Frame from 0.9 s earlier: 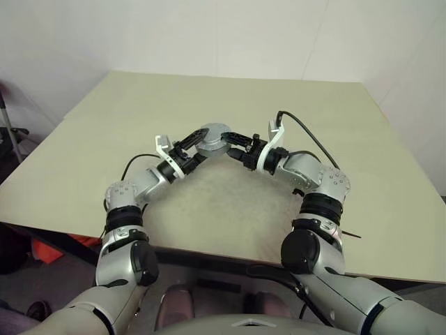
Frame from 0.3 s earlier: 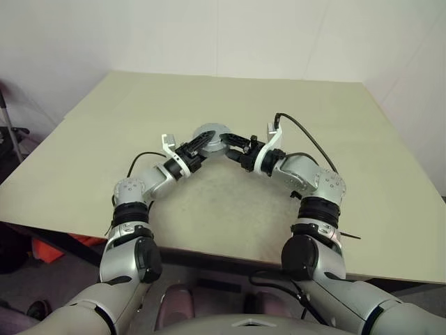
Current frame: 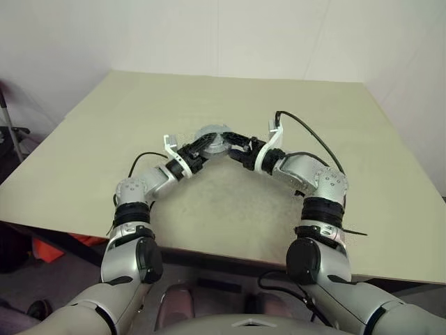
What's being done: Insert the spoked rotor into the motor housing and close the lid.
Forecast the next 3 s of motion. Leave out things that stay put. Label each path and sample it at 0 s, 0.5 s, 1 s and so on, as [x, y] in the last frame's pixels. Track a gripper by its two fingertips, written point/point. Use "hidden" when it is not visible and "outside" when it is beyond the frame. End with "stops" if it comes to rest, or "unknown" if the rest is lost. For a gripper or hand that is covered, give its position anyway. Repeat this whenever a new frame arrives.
round gray motor housing: [214, 140] [161, 136] [140, 144] [136, 153] stops
left gripper: [216, 133]/[213, 151] [163, 129]/[162, 147] [143, 137]/[142, 154] [134, 140]/[133, 160] [154, 143]/[148, 156] [199, 151]/[185, 148] [228, 154]/[208, 140]
right gripper: [221, 135]/[227, 152] [230, 136]/[240, 152] [231, 137]/[243, 153] [228, 137]/[241, 154] [239, 140]/[255, 150] [258, 144]/[278, 143] [270, 149]/[292, 141]

